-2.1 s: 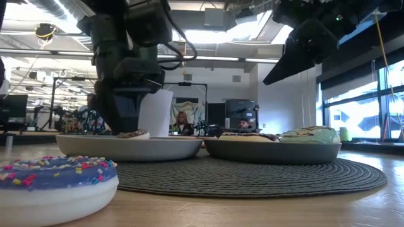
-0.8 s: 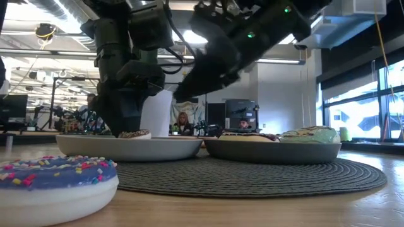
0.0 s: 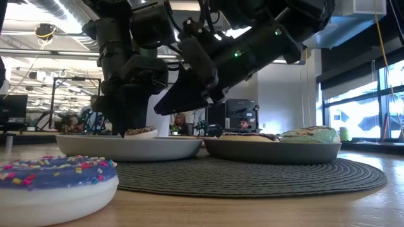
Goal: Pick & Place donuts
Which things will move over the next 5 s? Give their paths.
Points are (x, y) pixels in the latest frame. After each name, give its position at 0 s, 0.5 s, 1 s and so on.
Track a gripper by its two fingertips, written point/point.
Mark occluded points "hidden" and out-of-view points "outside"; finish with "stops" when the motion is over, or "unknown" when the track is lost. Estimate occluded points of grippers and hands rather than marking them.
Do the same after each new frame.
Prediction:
chocolate donut with sprinkles: (141, 134) (143, 143) stops
robot's left gripper: (132, 142)/(142, 137) (130, 143)/(140, 138) (132, 126)/(142, 119) (141, 95)/(144, 80) outside (153, 46)/(104, 1) (139, 129)/(84, 122) (124, 174)/(61, 183) (123, 175)/(67, 182) (120, 148)/(97, 145) (118, 108)/(115, 107)
robot's right gripper: (157, 110)/(162, 112) (137, 134)/(142, 133) (150, 121)/(154, 121) (226, 95)/(227, 95) (296, 90)/(294, 92) (296, 91)/(295, 92) (296, 90)/(295, 92) (296, 90)/(295, 92) (296, 91)/(295, 92) (296, 91)/(295, 92) (302, 92)/(300, 95)

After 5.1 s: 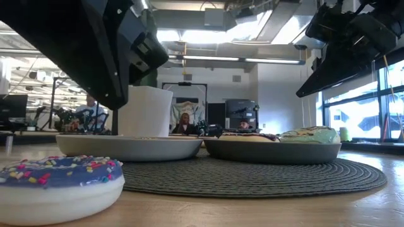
blue frosted donut with sprinkles: (57, 190) (57, 190) (57, 190) (57, 190) (54, 190) (69, 176) (87, 153) (102, 136) (106, 144) (115, 138) (155, 105)
robot's left gripper: (121, 106)/(117, 105) (151, 106)/(142, 100) (153, 110)/(125, 90) (138, 129)/(104, 117) (107, 181)/(69, 185) (101, 179)/(92, 180) (107, 109)/(106, 109) (110, 140)/(110, 140) (114, 146)/(114, 147) (116, 145)/(115, 147) (154, 111)/(155, 108)
robot's right gripper: (302, 92)/(300, 94) (302, 92)/(300, 94) (302, 92)/(300, 94) (302, 92)/(300, 94) (302, 92)/(300, 94) (302, 92)/(300, 94) (302, 91)/(299, 93) (301, 91)/(299, 93) (301, 91)/(299, 93) (302, 89)/(299, 92) (308, 67)/(304, 72)

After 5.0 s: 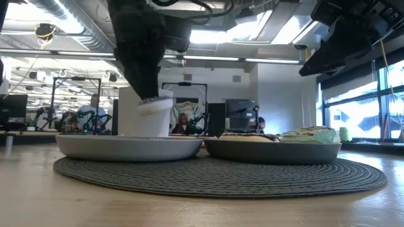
blue frosted donut with sprinkles: (155, 105) (127, 125) (122, 143) stops
chocolate glazed donut: (203, 143) (203, 143) (203, 143) (203, 143) (203, 143) (203, 143) (203, 143) (203, 143) (203, 143) (203, 143) (198, 131)
robot's left gripper: (154, 111)/(155, 108) (120, 128)/(120, 128) (122, 135)/(123, 136) (177, 113)/(180, 111) (224, 93)/(228, 92) (219, 109)/(222, 109) (214, 114)/(218, 114) (207, 138)/(213, 142) (202, 141)/(208, 145) (203, 144)/(207, 146) (206, 127)/(208, 128)
robot's right gripper: (308, 67)/(304, 72) (308, 82)/(304, 86) (276, 49)/(271, 55) (309, 46)/(301, 55) (336, 63)/(330, 70) (337, 79)/(331, 84) (335, 82)/(329, 86) stops

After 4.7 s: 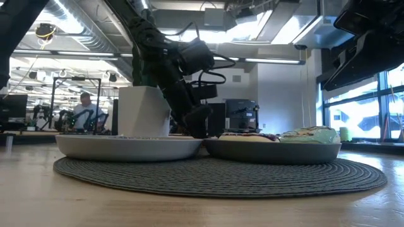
chocolate glazed donut: (203, 143) (195, 122) (170, 110) (157, 108) (147, 122) (144, 131) (150, 129) (153, 130) (149, 139) (145, 143) (145, 144)
robot's left gripper: (204, 144)/(207, 146) (202, 119)/(202, 119) (174, 108)/(171, 109) (159, 109)/(157, 111) (151, 126)/(149, 128) (153, 130)/(151, 133) (158, 129)/(157, 131) (158, 129)/(157, 131) (156, 139)/(155, 141) (150, 144)/(147, 147) (151, 139)/(145, 149)

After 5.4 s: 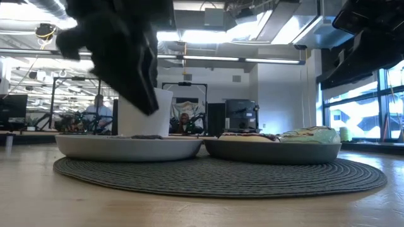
orange frosted donut: hidden hidden hidden hidden hidden hidden hidden (268, 72) (259, 98) (250, 123) (249, 129)
robot's left gripper: (157, 111)/(153, 115) (183, 64)/(183, 65) (186, 61)/(186, 62) (187, 61)/(188, 62) (188, 61)/(188, 62) (187, 61)/(188, 61) (186, 63)/(189, 58) (185, 65)/(187, 58) (166, 77)/(161, 68) (165, 77)/(161, 68) (167, 75)/(165, 63)
robot's right gripper: (332, 81)/(327, 85) outside outside outside outside outside (314, 39)/(313, 40) (266, 75)/(265, 75) (238, 126)/(237, 126) (242, 132)/(239, 133) (246, 132)/(236, 134)

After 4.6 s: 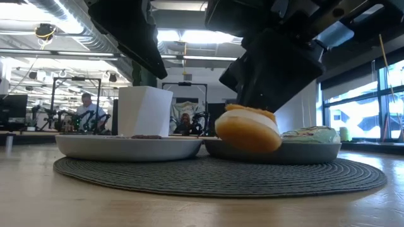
orange frosted donut: (248, 129) (248, 130) (241, 136) (237, 139) (237, 144) (239, 151) (238, 154) (237, 157) stops
robot's left gripper: (166, 77)/(162, 68) (170, 74)/(168, 62) (175, 96)/(183, 85) (195, 95)/(213, 75) (203, 126)/(224, 112) (194, 136)/(214, 126) (192, 134)/(211, 125) (206, 117)/(222, 110) (229, 114)/(238, 116) (227, 124)/(238, 120) (229, 142)/(238, 142)
robot's right gripper: (243, 132)/(239, 133) (246, 132)/(236, 134) (243, 132)/(233, 134) (239, 129)/(230, 132) (238, 128)/(229, 131) (237, 128)/(229, 131) (231, 127)/(224, 129) (282, 79)/(272, 81) (334, 76)/(327, 80) (329, 80)/(324, 83) (328, 79)/(324, 82)

